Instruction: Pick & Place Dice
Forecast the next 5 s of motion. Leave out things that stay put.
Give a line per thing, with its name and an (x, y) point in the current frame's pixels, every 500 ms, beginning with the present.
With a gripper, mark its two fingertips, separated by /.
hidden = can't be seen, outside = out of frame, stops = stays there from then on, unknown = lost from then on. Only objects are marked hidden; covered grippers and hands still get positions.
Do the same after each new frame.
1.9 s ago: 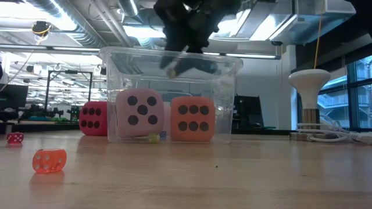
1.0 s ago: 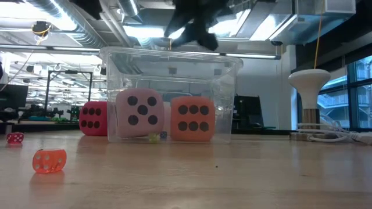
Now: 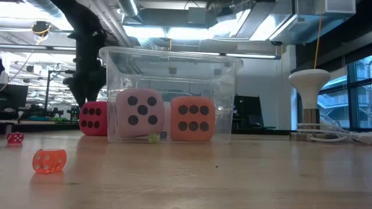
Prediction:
robot's left gripper: (82, 107)/(91, 106) (85, 126)/(97, 126) (88, 129)/(98, 128) (88, 129)/(95, 128) (86, 129)/(91, 129) (85, 133)/(87, 133) (90, 126)/(90, 126) (103, 99)/(104, 99) (112, 61)/(112, 61) (119, 37)/(119, 36) (132, 53)/(132, 53)

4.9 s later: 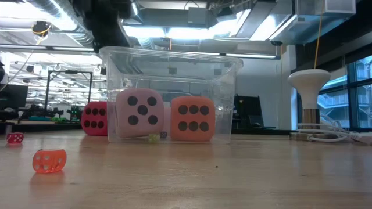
robot's left gripper: (128, 46)/(128, 46) (153, 53)/(153, 53) (147, 80)/(147, 79) (154, 77)/(155, 75) (148, 80)/(151, 75) (150, 43)/(154, 31) (104, 38)/(103, 26) (42, 35)/(23, 21) (30, 81)/outside (31, 111)/outside (36, 122)/outside
robot's right gripper: outside outside outside outside/(210, 0) (223, 6)/(226, 12) (249, 8)/(251, 11) outside (262, 8)/(264, 17) (260, 3)/(263, 25) stops

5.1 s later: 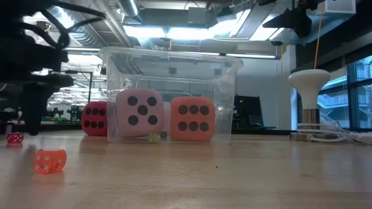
small red die: (15, 138) (15, 138) (22, 121) (33, 96) (56, 59) (84, 23) hidden (169, 45) (159, 79) (160, 87) (160, 87)
robot's left gripper: (37, 125)/outside (31, 131)/(6, 131) (24, 131)/(22, 131) (37, 106)/(37, 106) (57, 52)/(57, 52) (111, 4)/(110, 4) (159, 8)/(159, 8) (170, 41)/(170, 41) (162, 75)/(162, 75) (162, 83)/(162, 83) (162, 84)/(163, 82)
robot's right gripper: (259, 5)/(262, 26) (259, 5)/(262, 26) (259, 5)/(262, 26) (259, 5)/(262, 26) (259, 5)/(262, 26) (259, 5)/(262, 26) (256, 3)/(261, 24) (256, 3)/(261, 24) (256, 3)/(261, 24) (254, 7)/(259, 27) (251, 10)/(256, 31)

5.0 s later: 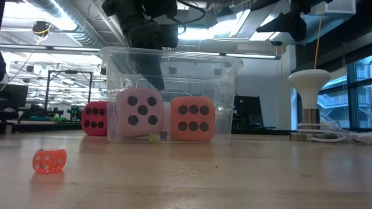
robot's left gripper: (162, 84)/(163, 82) (165, 75)/(166, 71) (165, 70)/(167, 61) outside (134, 7)/outside (109, 78)/(64, 64) (63, 97)/(2, 73) (73, 82)/(17, 58) (100, 68)/(58, 39) (98, 82)/(60, 62) (104, 94)/(69, 79)
robot's right gripper: (251, 10)/(256, 31) (251, 10)/(256, 30) (251, 10)/(256, 30) (251, 10)/(256, 30) (252, 9)/(256, 30) (253, 6)/(256, 29) (253, 5)/(256, 29) (253, 4)/(257, 28) (254, 1)/(258, 27) stops

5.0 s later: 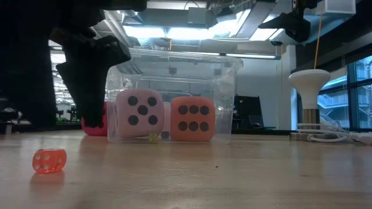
small translucent orange die: (49, 161) (49, 161) (49, 161) (51, 149) (53, 134) hidden hidden (173, 30) (161, 42) (148, 59) hidden
robot's left gripper: (104, 94)/(69, 79) (98, 109)/(58, 99) (79, 131)/(38, 129) (58, 131)/(55, 131) (74, 65)/(73, 64) outside outside (164, 17)/(164, 16) (168, 36)/(168, 36) (149, 55)/(149, 55) (150, 58)/(150, 56)
robot's right gripper: (256, 0)/(259, 27) (256, 0)/(259, 27) (257, 2)/(260, 29) (257, 2)/(260, 29) (257, 4)/(261, 30) (259, 7)/(262, 33) (259, 8)/(261, 32) (259, 8)/(261, 32) (260, 3)/(262, 29) (257, 7)/(261, 31) (257, 7)/(261, 31)

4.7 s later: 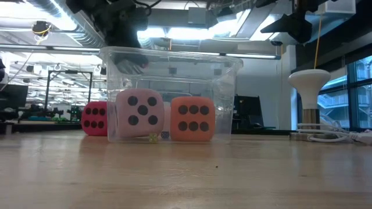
clear plastic bin: (170, 95) (170, 95) (170, 95) (170, 95) (171, 95) (177, 95) (186, 96) (195, 97) (201, 97) stops
robot's left gripper: (146, 61)/(146, 60) (149, 60)/(151, 54) (150, 48)/(152, 40) (99, 51)/(98, 48) (103, 77)/(103, 75) (123, 78)/(123, 76) (131, 78)/(130, 78) (111, 74)/(107, 72) (113, 81)/(109, 82) (113, 95)/(106, 100) (112, 109)/(104, 118)

